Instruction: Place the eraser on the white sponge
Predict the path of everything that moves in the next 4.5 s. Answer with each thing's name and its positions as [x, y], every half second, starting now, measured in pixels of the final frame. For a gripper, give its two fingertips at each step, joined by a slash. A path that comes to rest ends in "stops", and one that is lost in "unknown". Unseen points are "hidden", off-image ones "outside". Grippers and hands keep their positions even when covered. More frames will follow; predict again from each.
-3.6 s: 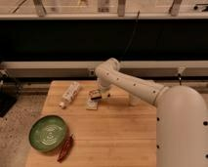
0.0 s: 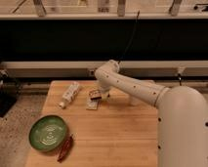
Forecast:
black eraser with printed sleeve: [95, 95] [95, 95] [95, 95] [96, 95] [95, 94] [93, 95] [92, 96] [90, 99] stops
robot's right gripper: [100, 96]/[100, 94] [100, 96]/[100, 94] [100, 96]/[100, 94] [101, 95]/[100, 94] [101, 94]/[100, 92] [100, 95]/[99, 93] [97, 97]/[96, 96] [94, 100]/[93, 98] [97, 105]/[89, 95] [100, 106]/[88, 92]

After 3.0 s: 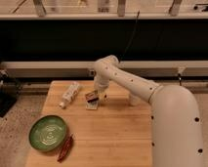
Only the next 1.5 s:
black eraser with printed sleeve: [92, 96] [90, 99] stops
robot's right gripper: [97, 97]/[96, 96] [94, 100]/[93, 98] [97, 105]/[89, 95] [100, 106]/[88, 92]

